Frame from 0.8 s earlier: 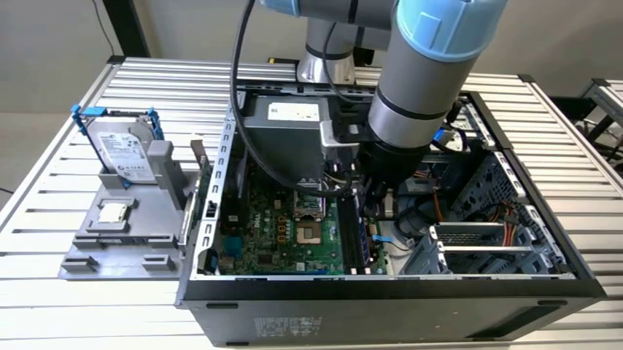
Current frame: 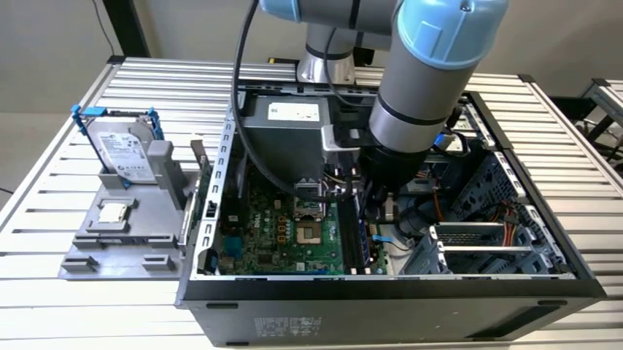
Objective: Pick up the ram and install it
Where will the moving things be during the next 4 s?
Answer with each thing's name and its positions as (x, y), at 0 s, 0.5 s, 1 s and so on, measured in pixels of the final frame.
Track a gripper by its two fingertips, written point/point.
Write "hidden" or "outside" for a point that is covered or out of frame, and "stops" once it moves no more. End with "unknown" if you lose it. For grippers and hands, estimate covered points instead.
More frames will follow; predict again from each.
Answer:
gripper: (365, 216)/(365, 216) (364, 219)/(364, 219) (364, 221)/(364, 221) (363, 221)/(363, 221) (365, 216)/(365, 216) (368, 208)/(368, 208) (372, 199)/(372, 199) stops

